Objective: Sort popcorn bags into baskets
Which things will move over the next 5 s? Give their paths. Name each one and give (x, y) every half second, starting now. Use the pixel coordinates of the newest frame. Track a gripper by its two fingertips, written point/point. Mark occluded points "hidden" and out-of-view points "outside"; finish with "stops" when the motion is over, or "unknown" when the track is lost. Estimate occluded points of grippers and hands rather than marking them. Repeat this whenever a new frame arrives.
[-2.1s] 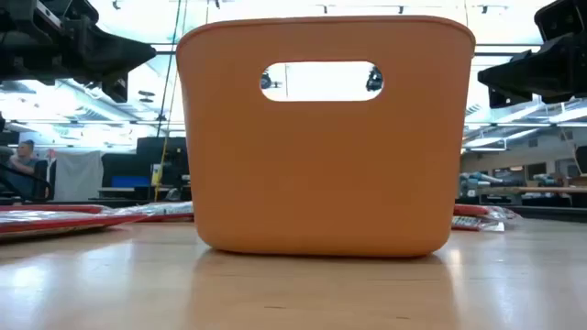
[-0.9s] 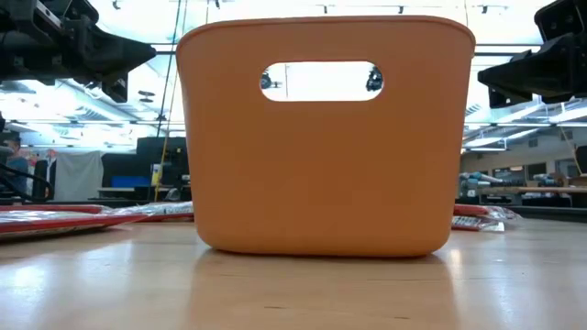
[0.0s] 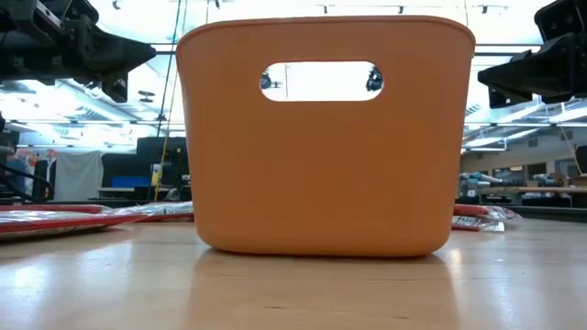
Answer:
red popcorn bag: (459, 212) (459, 212) (459, 212) (459, 212) (459, 212) (459, 212) (458, 209) (456, 196) (454, 182) (446, 139) (427, 71)
robot's left gripper: (154, 52)/(153, 50) (154, 50)/(153, 48) (155, 30)/(154, 27) (154, 22)/(153, 20) (152, 11)/(151, 9) (154, 24)/(154, 23) stops
robot's right gripper: (484, 74)/(479, 76) (475, 64)/(471, 67) (456, 34)/(456, 38) (436, 42)/(436, 45) (437, 140)/(438, 140) (442, 197)/(441, 188) (449, 217)/(448, 201) (452, 213)/(451, 210) (450, 179)/(450, 179) (445, 122)/(445, 122) (437, 48)/(437, 48)

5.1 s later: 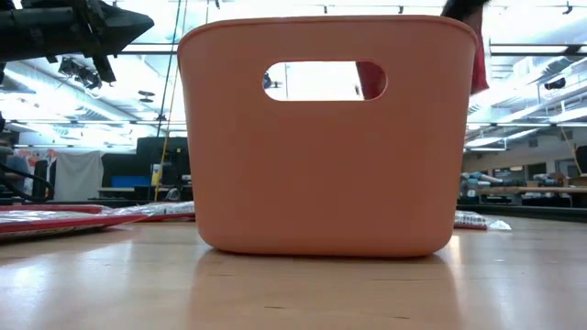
red popcorn bag: (422, 57) (391, 33) (377, 53) (364, 74) hidden hidden hidden hidden hidden hidden hidden
robot's right gripper: (437, 22)/(437, 22) outside outside (363, 33)/(363, 33) (357, 85)/(349, 91) (339, 71)/(325, 81) (372, 77)/(364, 81) (408, 122)/(406, 122) (457, 195)/(450, 183) (469, 219)/(458, 203) (457, 200)/(450, 187)

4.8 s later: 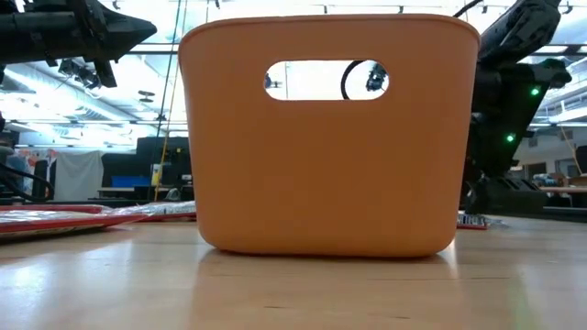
red popcorn bag: hidden hidden hidden hidden hidden hidden hidden hidden (345, 43) (331, 40) (326, 44)
robot's right gripper: (470, 216)/(459, 201) (441, 176)/(443, 169) (436, 189)/(442, 190) (436, 216)/(444, 219) (437, 209)/(440, 210) (438, 209)/(438, 209) (415, 145)/(415, 145) (390, 60)/(390, 60) (375, 22)/(375, 22) (368, 17)/(368, 17) (362, 19)/(362, 20)

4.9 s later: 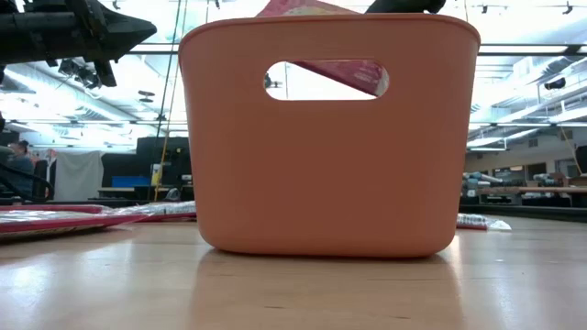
red popcorn bag: (327, 44) (326, 42) (340, 74) (352, 101) hidden hidden hidden hidden hidden hidden hidden
robot's left gripper: (156, 28)/(156, 26) (156, 28)/(156, 26) (150, 14)/(150, 13) (146, 7)/(146, 6) (146, 8)/(146, 7) (153, 14)/(152, 12) (168, 49)/(168, 47) (190, 97)/(189, 89) (195, 148)/(199, 145) (196, 180)/(196, 190) (211, 193)/(211, 217)
robot's right gripper: (362, 18)/(362, 18) (350, 20)/(350, 20) (379, 29)/(379, 29) (372, 55)/(372, 55) (365, 35)/(376, 53) (402, 36)/(410, 50) (444, 83)/(447, 87) (440, 70)/(443, 72) (407, 57)/(408, 60) (403, 60)/(403, 63) (401, 56)/(401, 59)

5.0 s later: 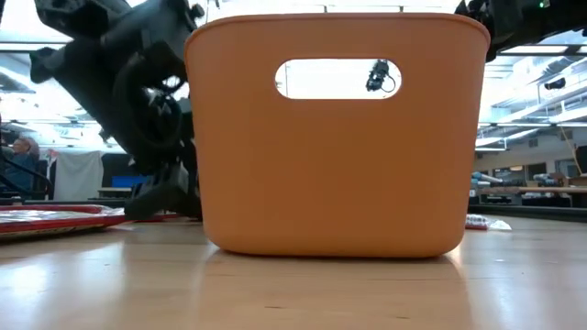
red popcorn bag: (165, 212) (165, 212) (159, 212) (151, 197) (139, 159) (200, 89) (299, 84) hidden hidden hidden hidden
robot's left gripper: (211, 193)/(211, 217) (207, 200)/(206, 222) (200, 211)/(199, 219) (188, 188)/(187, 189) (186, 135)/(186, 135) (225, 15)/(224, 13) (309, 7)/(308, 6) (334, 95)/(332, 96) (274, 48)/(257, 41) (51, 128)/(47, 128) (25, 167)/(24, 178)
robot's right gripper: (401, 56)/(401, 59) (401, 54)/(401, 58) (402, 54)/(401, 58) (402, 56)/(401, 59) (402, 57)/(402, 60) (402, 55)/(401, 59) (402, 56)/(401, 60) (402, 56)/(402, 60) (403, 56)/(402, 60) (401, 49)/(400, 53) (391, 48)/(390, 52)

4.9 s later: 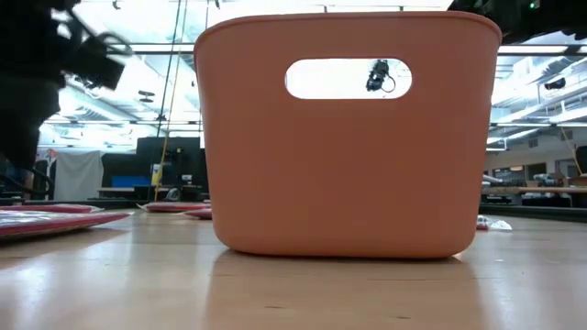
red popcorn bag: (35, 212) (35, 212) (34, 212) (32, 210) (31, 195) (100, 128) (248, 63) hidden hidden hidden hidden
robot's left gripper: (27, 161)/(26, 172) (40, 196)/(51, 206) (50, 212)/(59, 224) (38, 214)/(41, 223) (55, 197)/(55, 199) (152, 118)/(152, 118) (270, 16)/(268, 16) (323, 75)/(319, 79) (312, 31)/(290, 49) (79, 45)/(35, 18) outside

